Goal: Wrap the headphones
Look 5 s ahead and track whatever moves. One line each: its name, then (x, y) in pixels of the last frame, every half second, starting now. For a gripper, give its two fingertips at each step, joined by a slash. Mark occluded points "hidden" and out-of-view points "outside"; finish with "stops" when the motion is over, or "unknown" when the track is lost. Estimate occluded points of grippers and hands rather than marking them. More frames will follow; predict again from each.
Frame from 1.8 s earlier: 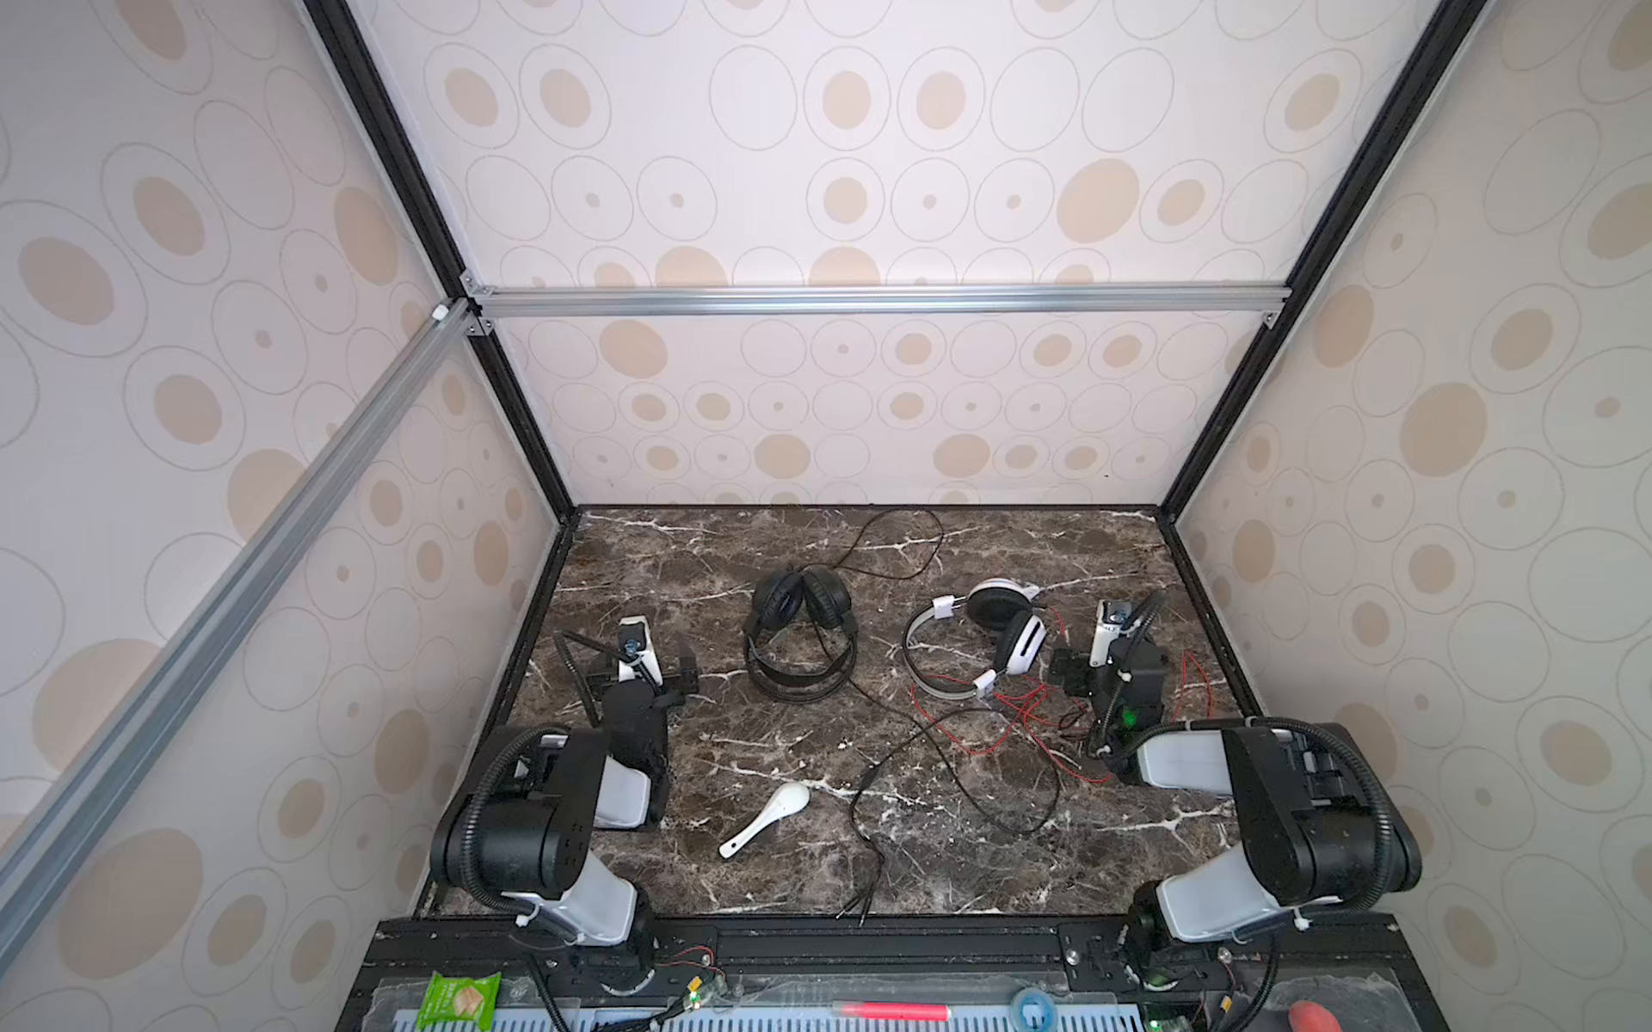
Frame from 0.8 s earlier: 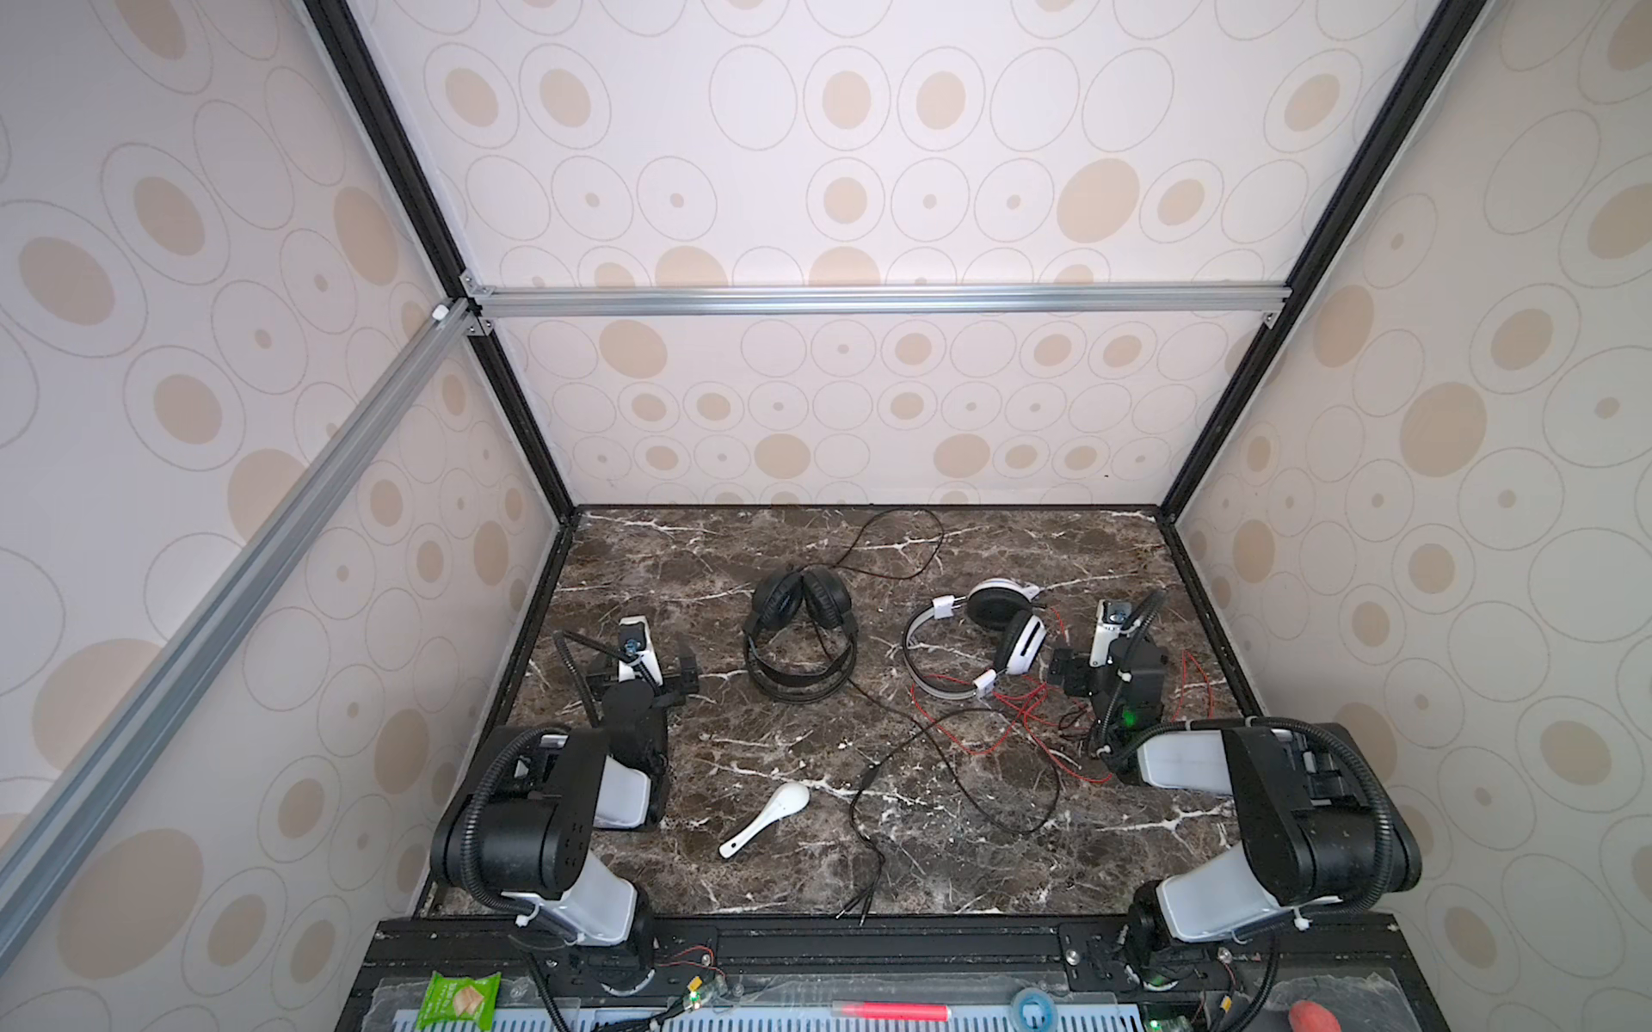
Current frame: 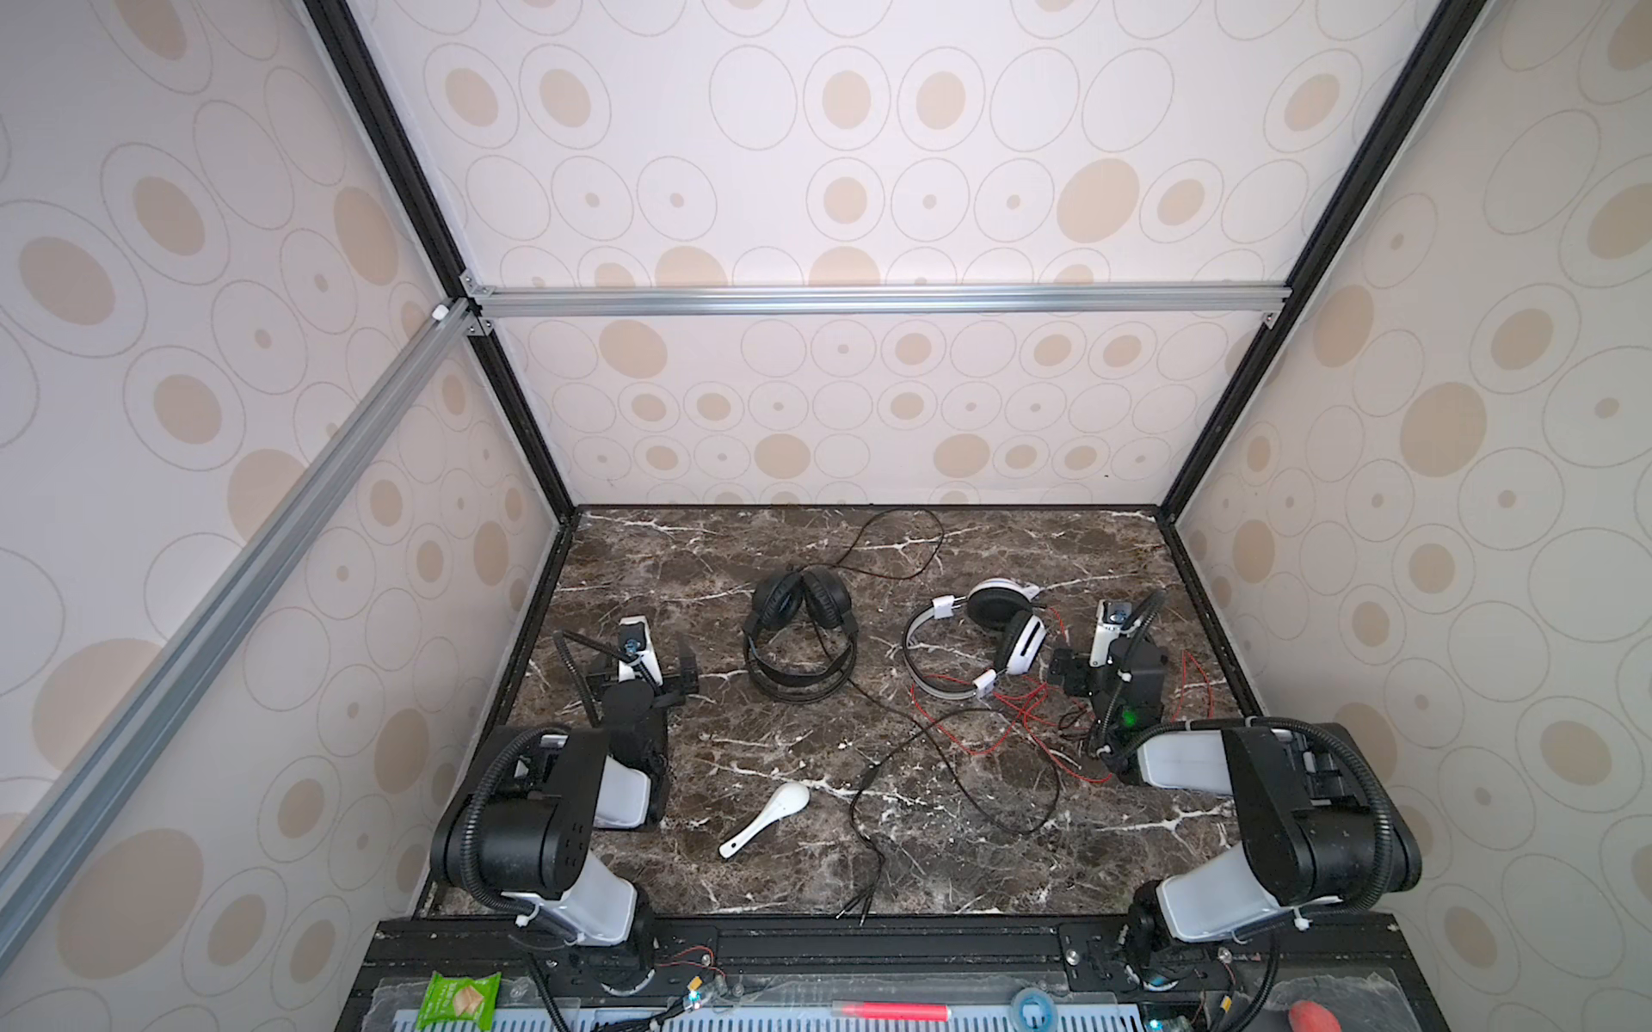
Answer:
left gripper: (653, 650)/(689, 650) (653, 650)/(689, 650) (653, 650)/(689, 650) (692, 628)/(720, 638) (756, 591)/(772, 618) (903, 604)/(908, 635) (935, 627)/(931, 658) (931, 624)/(921, 653) (909, 621)/(895, 643) (891, 626)/(877, 641) (889, 635)/(878, 645)
right gripper: (1058, 648)/(1092, 648) (1058, 648)/(1092, 648) (1058, 648)/(1092, 648) (1049, 648)/(1074, 633) (1033, 648)/(1044, 609) (1028, 650)/(1031, 606) (1027, 654)/(1030, 610) (1029, 645)/(1028, 599) stops

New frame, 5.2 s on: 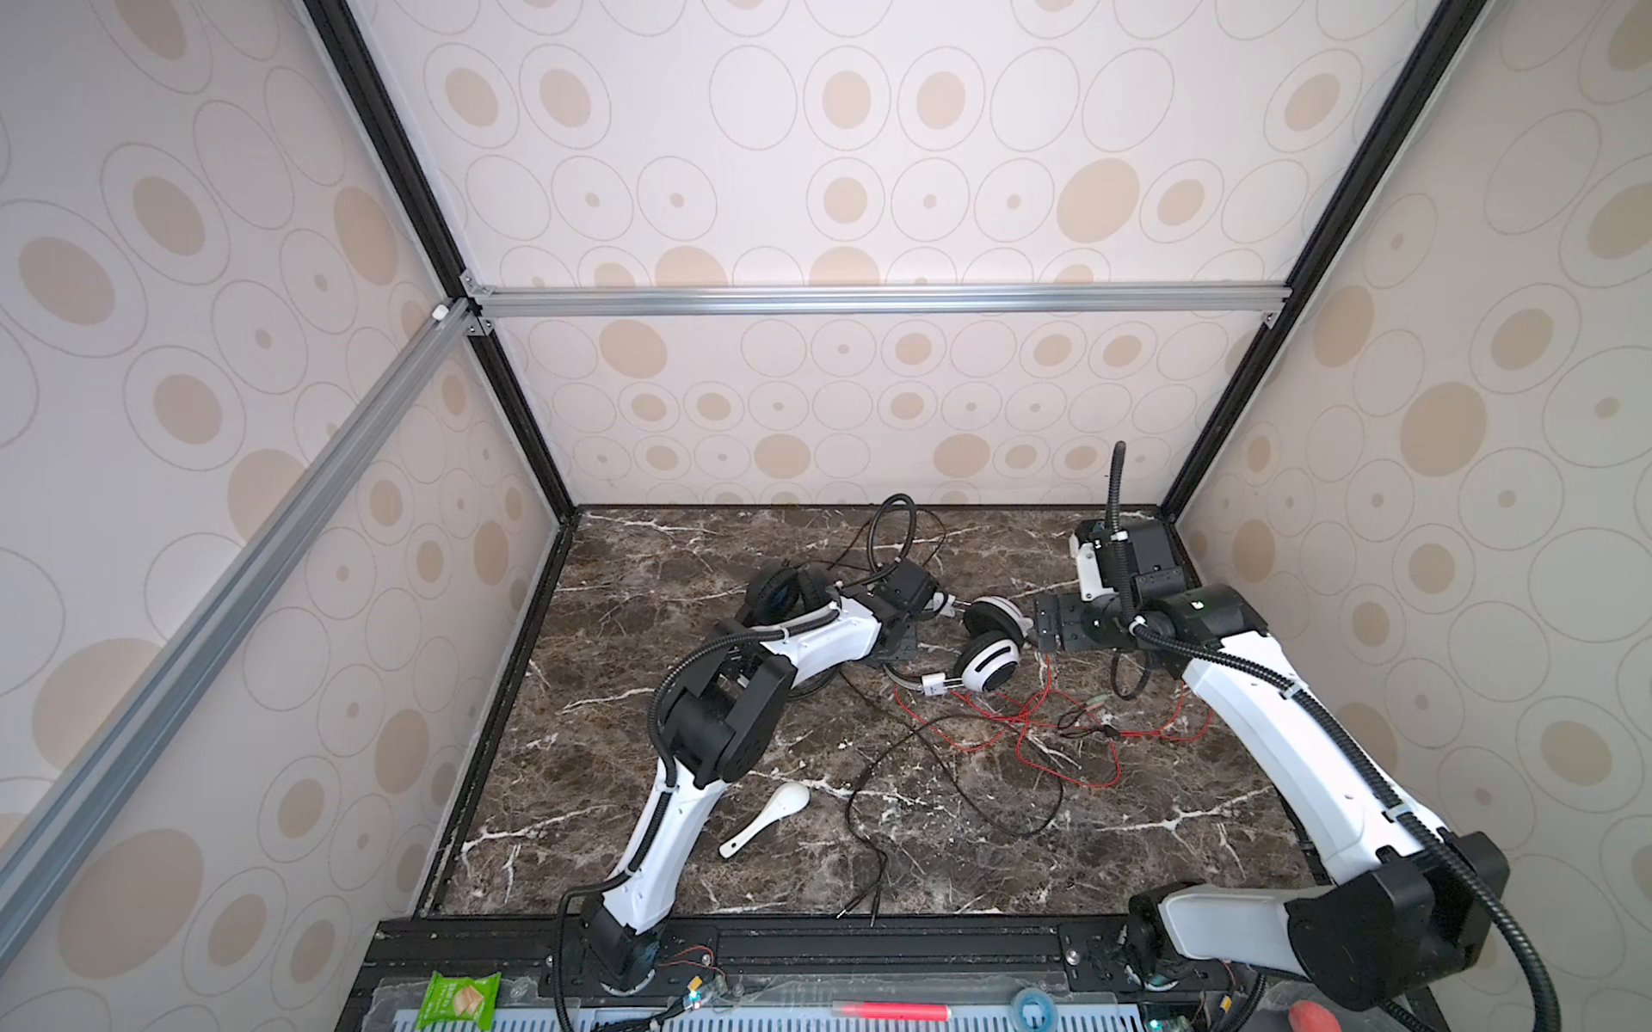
white headphones with red cable: (958, 642) (940, 590) (923, 539) (911, 490) (927, 490) (925, 472) (910, 470) (855, 512) (878, 575) (922, 645) (946, 645)
left gripper: (891, 640)/(880, 648) (871, 578)/(860, 588) (850, 518)/(839, 528) (818, 472)/(808, 482) (823, 470)/(813, 480) (812, 455)/(801, 468) (801, 459)/(790, 471) (764, 507)/(753, 518) (795, 570)/(785, 578) (834, 607)/(821, 615) (850, 599)/(837, 608)
right gripper: (1040, 648)/(1035, 599) (1024, 657)/(1018, 620) (1008, 665)/(1000, 639) (989, 653)/(978, 630) (989, 645)/(978, 624) (979, 637)/(973, 622) (987, 633)/(985, 625) (1058, 650)/(1057, 642) (1011, 658)/(1011, 651) (996, 627)/(996, 619) (1008, 625)/(1008, 617)

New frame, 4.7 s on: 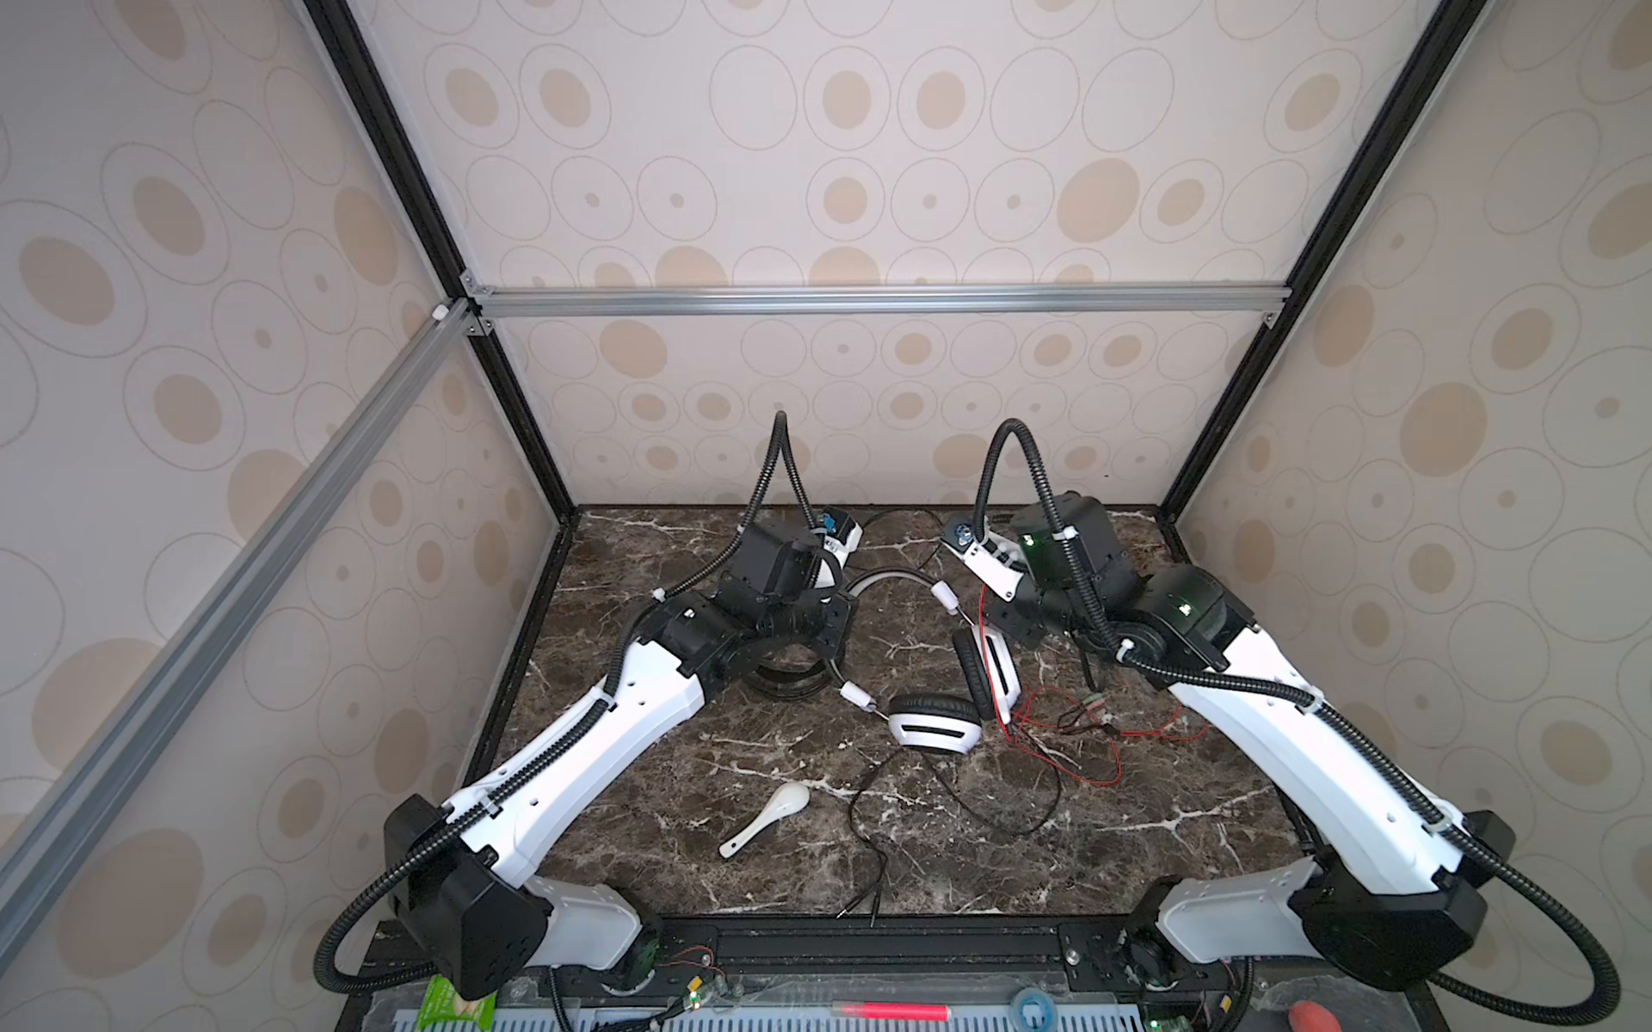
white headphones with red cable: (937, 668) (950, 633) (963, 599) (971, 556) (971, 544) (974, 527) (969, 509) (952, 490) (934, 472) (919, 521) (926, 602)
left gripper: (847, 619)/(834, 627) (852, 589)/(839, 598) (857, 560)/(844, 569) (858, 519)/(845, 530) (857, 503)/(844, 516) (859, 490)/(846, 503) (856, 483)/(843, 496) (846, 485)/(833, 497) (836, 488)/(823, 498) (849, 529)/(836, 537) (873, 588)/(860, 595)
right gripper: (991, 617)/(991, 609) (1017, 629)/(1017, 621) (1043, 640)/(1043, 633) (1032, 651)/(1032, 643) (1007, 653)/(1007, 645) (1002, 640)/(1002, 632) (993, 647)/(993, 639) (976, 683)/(976, 676) (960, 720)/(960, 712) (959, 716)/(959, 708) (961, 706)/(961, 699)

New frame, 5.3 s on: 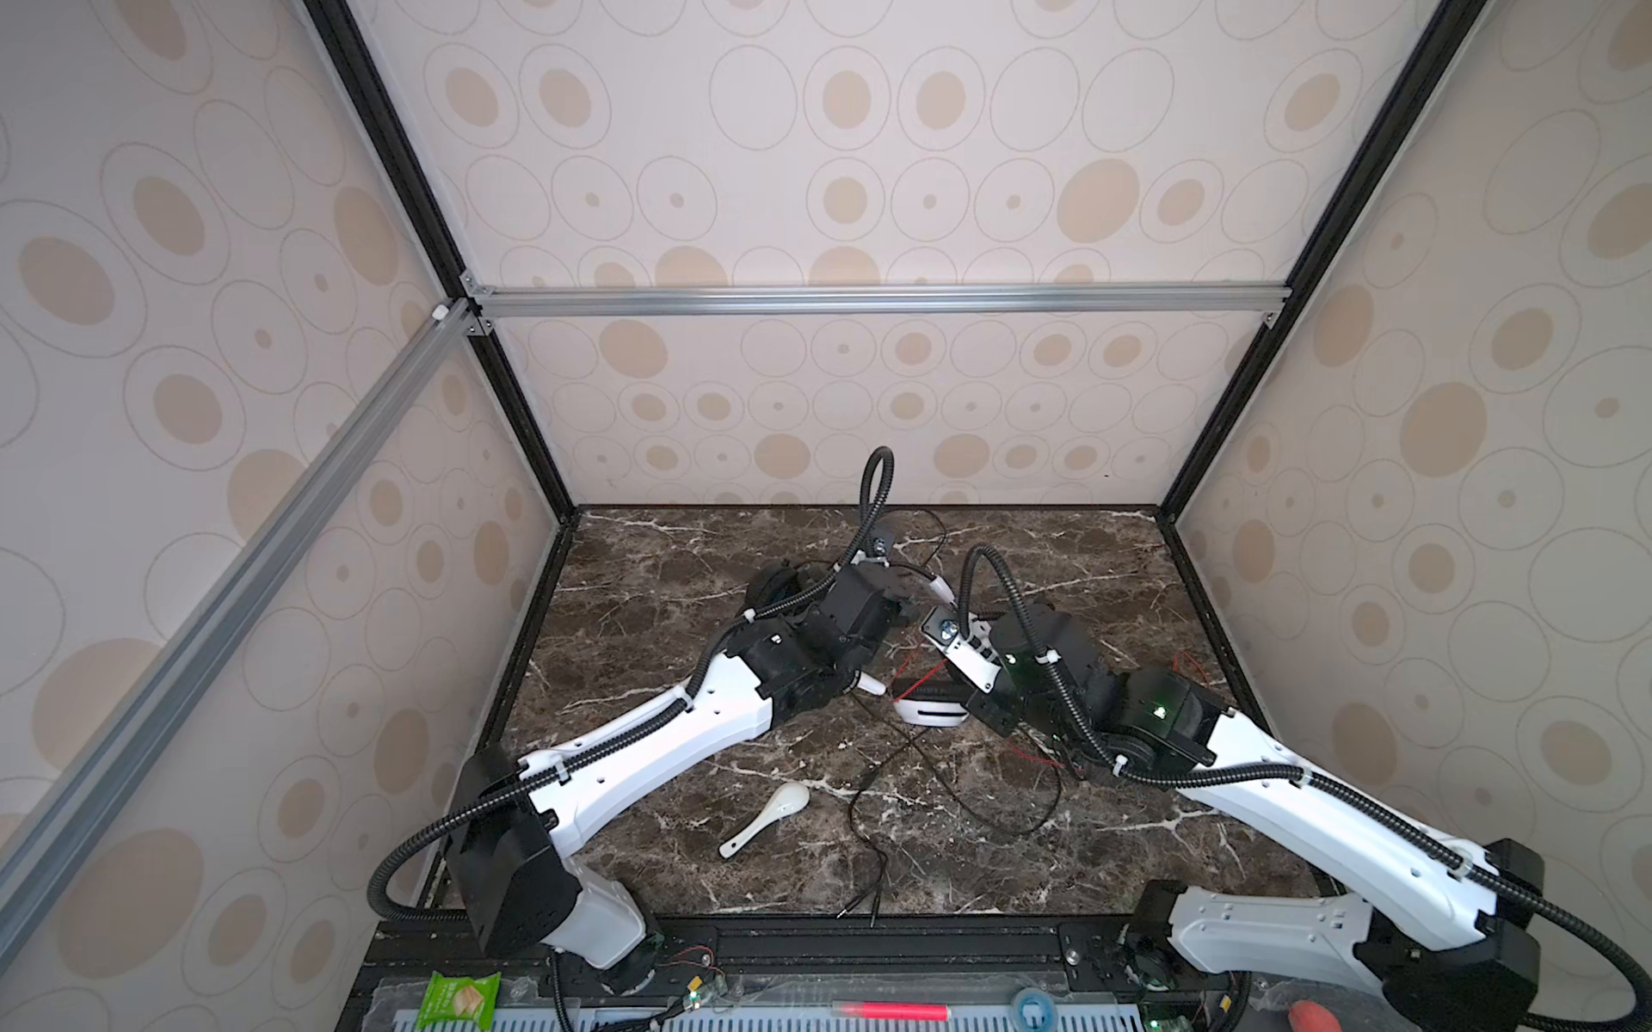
white headphones with red cable: (924, 650) (929, 668) (938, 660) (981, 629) (1012, 546) (1020, 529) (1019, 485) (1001, 435) (975, 416) (956, 455) (939, 546)
left gripper: (870, 622)/(857, 630) (868, 625)/(855, 633) (865, 611)/(853, 618) (894, 564)/(882, 572) (914, 479)/(901, 489) (919, 465)/(906, 476) (912, 438)/(899, 450) (892, 414)/(880, 426) (880, 426)/(867, 437) (876, 468)/(863, 478) (877, 541)/(864, 549)
right gripper: (965, 702)/(965, 694) (969, 669)/(969, 662) (1016, 618)/(1016, 610) (1039, 603)/(1039, 596) (1058, 634)/(1058, 626) (1046, 623)/(1046, 615) (1015, 604)/(1015, 596) (996, 605)/(996, 597) (989, 659)/(989, 651) (986, 692)/(986, 684) (979, 673)/(979, 665)

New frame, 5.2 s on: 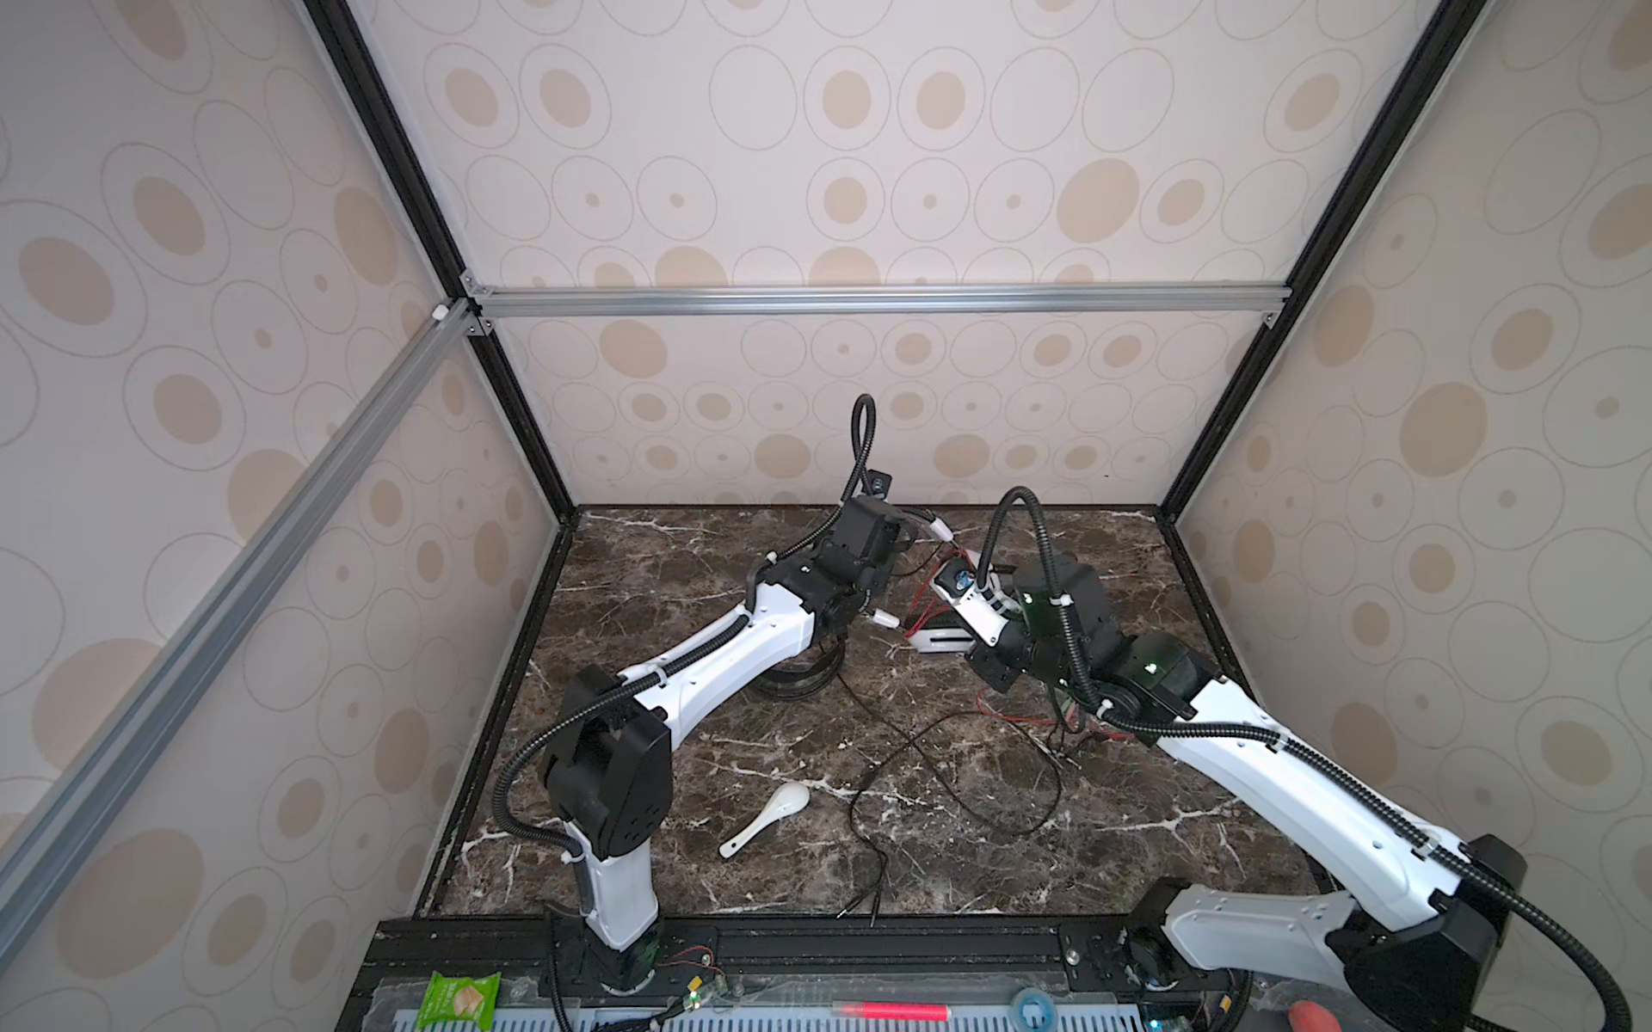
white headphones with red cable: (932, 583) (931, 614) (952, 623) (995, 579) (1044, 501) (1044, 436) (1007, 369) (975, 427) (943, 486) (911, 544) (928, 604)
left gripper: (878, 570)/(865, 578) (869, 578)/(856, 585) (880, 569)/(867, 576) (910, 506)/(897, 515) (941, 427)/(928, 439) (934, 381)/(922, 394) (901, 338)/(891, 351) (884, 408)/(873, 419) (868, 477)/(856, 487) (852, 547)/(839, 555) (861, 574)/(848, 582)
right gripper: (976, 666)/(976, 658) (995, 628)/(995, 620) (1023, 606)/(1023, 598) (1054, 582)/(1054, 575) (1037, 585)/(1037, 577) (1000, 596)/(1000, 588) (971, 614)/(971, 606) (974, 629)/(974, 621) (977, 643)/(977, 636) (981, 658)/(981, 650) (996, 607)/(996, 599)

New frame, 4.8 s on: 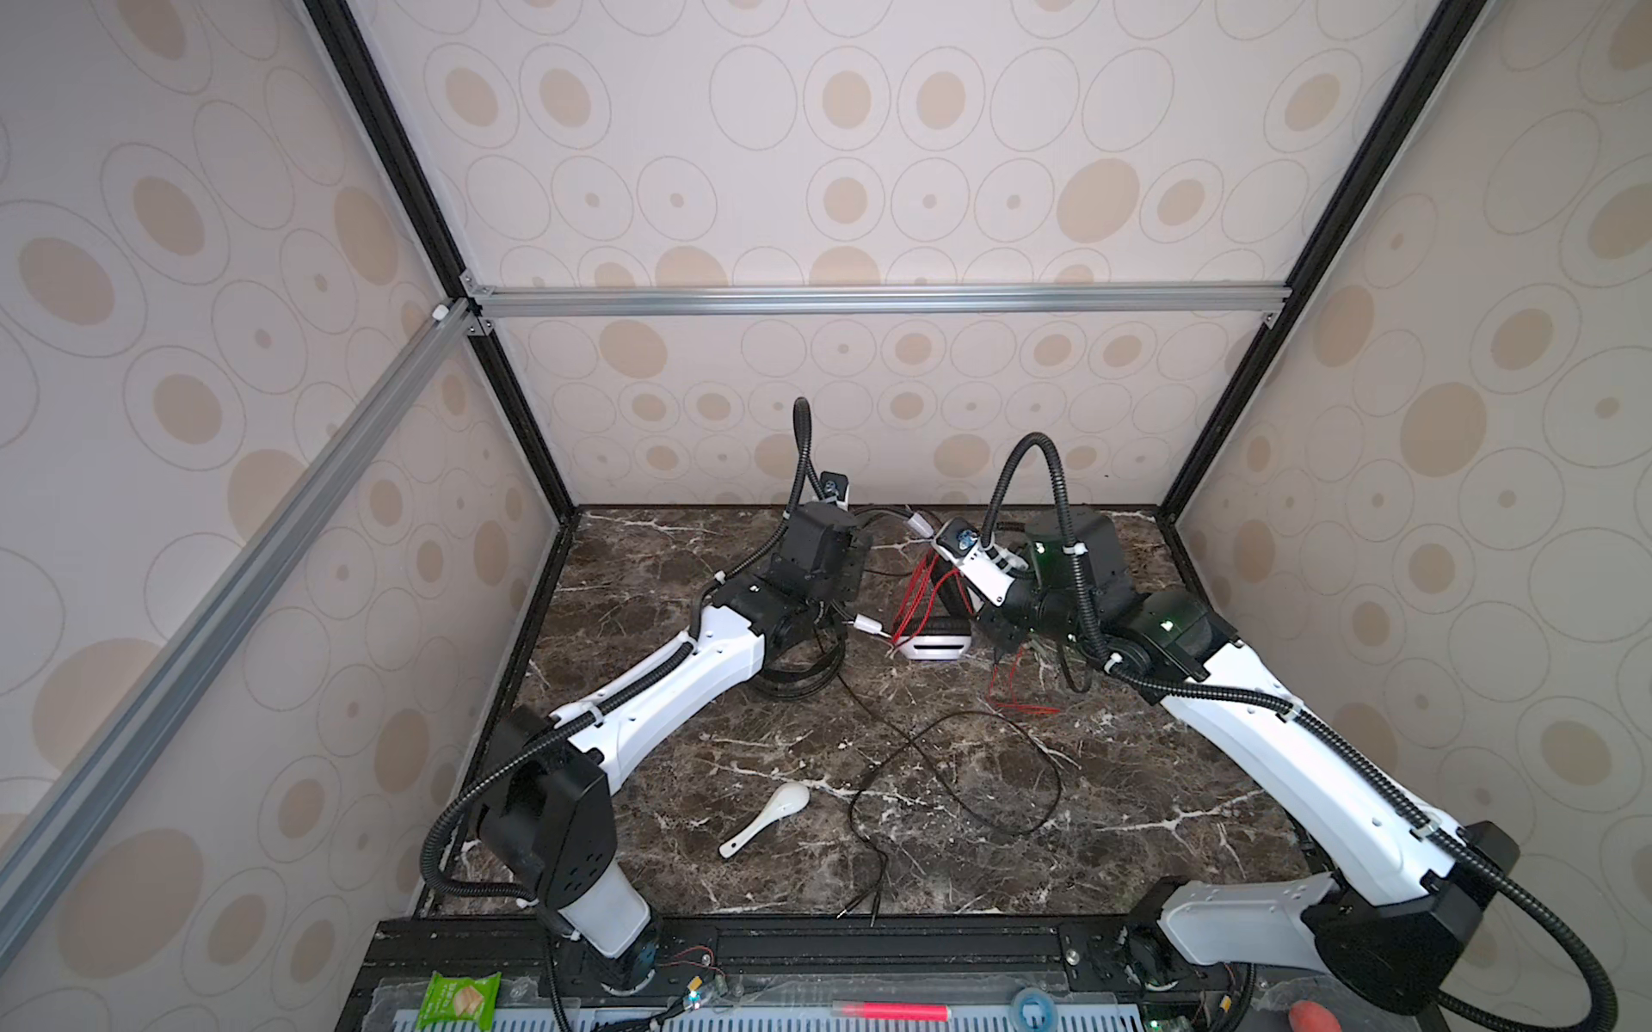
white headphones with red cable: (916, 586) (945, 632) (976, 601) (1020, 522) (1048, 451) (1023, 395) (977, 367) (939, 400) (911, 469) (907, 507) (903, 544)
left gripper: (854, 568)/(842, 575) (870, 583)/(857, 591) (893, 542)/(880, 550) (931, 443)/(919, 454) (954, 376)/(944, 389) (923, 358)/(913, 371) (879, 367)/(868, 378) (852, 427)/(840, 437) (842, 483)/(829, 491) (843, 512)/(830, 520) (844, 542)/(831, 550)
right gripper: (981, 624)/(981, 617) (1020, 580)/(1020, 573) (1040, 565)/(1040, 557) (1041, 569)/(1041, 561) (1015, 581)/(1015, 574) (989, 585)/(989, 577) (982, 608)/(982, 600) (974, 652)/(974, 644) (961, 678)/(961, 670) (962, 663)/(962, 655) (963, 648)/(963, 640)

